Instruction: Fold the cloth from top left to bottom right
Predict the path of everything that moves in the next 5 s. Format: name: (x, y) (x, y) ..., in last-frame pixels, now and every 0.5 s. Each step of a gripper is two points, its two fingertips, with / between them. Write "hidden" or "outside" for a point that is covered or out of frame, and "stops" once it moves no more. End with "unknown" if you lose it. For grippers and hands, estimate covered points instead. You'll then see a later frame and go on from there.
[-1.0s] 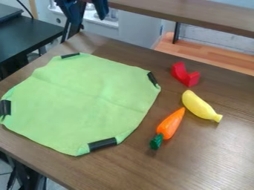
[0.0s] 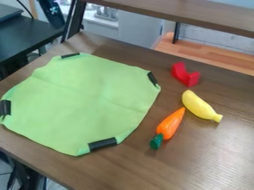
green cloth with black taped corners: (81, 102) (81, 102) (81, 102) (81, 102) (81, 102) (81, 102) (81, 102) (81, 107) (81, 110) (82, 115) (83, 121)
black robot gripper: (59, 27)/(57, 17) (62, 38)/(59, 27) (64, 48)/(62, 37) (67, 54)/(64, 44) (69, 58)/(67, 50) (71, 61)/(70, 56) (70, 63)/(69, 60) (73, 86)/(73, 82) (75, 103)/(75, 98) (85, 125)/(84, 119) (95, 147)/(94, 140)

